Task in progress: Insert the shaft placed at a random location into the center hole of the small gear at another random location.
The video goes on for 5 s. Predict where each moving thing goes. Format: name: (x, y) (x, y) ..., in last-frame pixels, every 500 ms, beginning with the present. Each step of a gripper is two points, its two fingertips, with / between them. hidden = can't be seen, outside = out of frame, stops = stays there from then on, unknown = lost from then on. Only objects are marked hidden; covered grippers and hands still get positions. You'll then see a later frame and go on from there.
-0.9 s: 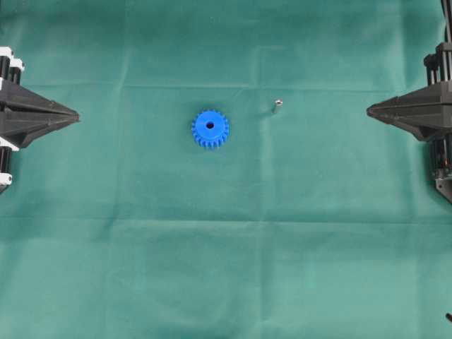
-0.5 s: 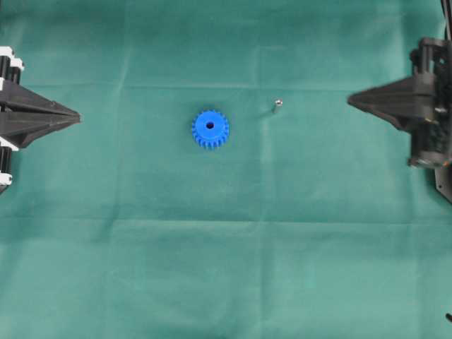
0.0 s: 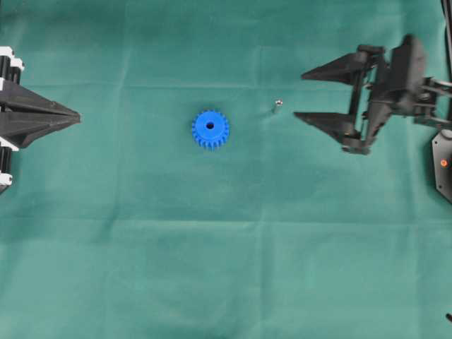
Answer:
small metal shaft: (278, 107) (278, 107) (278, 103) (275, 100) (278, 95) (247, 103) (224, 109) (211, 112) (210, 117) stops
robot's right gripper: (290, 117)/(298, 73) (268, 114)/(278, 78) (272, 101)/(274, 95) (269, 99)/(271, 93) (273, 92)/(274, 86) (249, 101)/(250, 95) (207, 107)/(208, 100) (202, 111)/(203, 105) (201, 115)/(202, 108) (200, 111)/(201, 105) (199, 111)/(200, 104)

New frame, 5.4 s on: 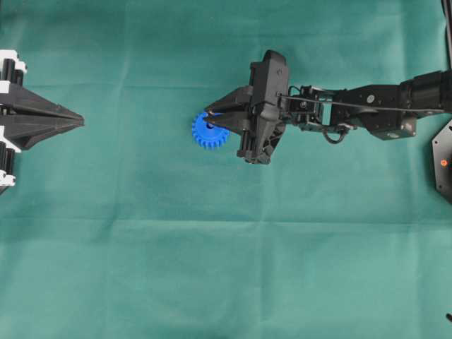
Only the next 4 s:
robot's right gripper: (201, 116)/(202, 110) (201, 119)/(202, 113) (203, 122)/(204, 116) (202, 124)/(203, 118) (201, 131)/(204, 111) (199, 132)/(205, 97) (202, 127)/(208, 90) (236, 124)/(242, 86) (271, 123)/(276, 83)

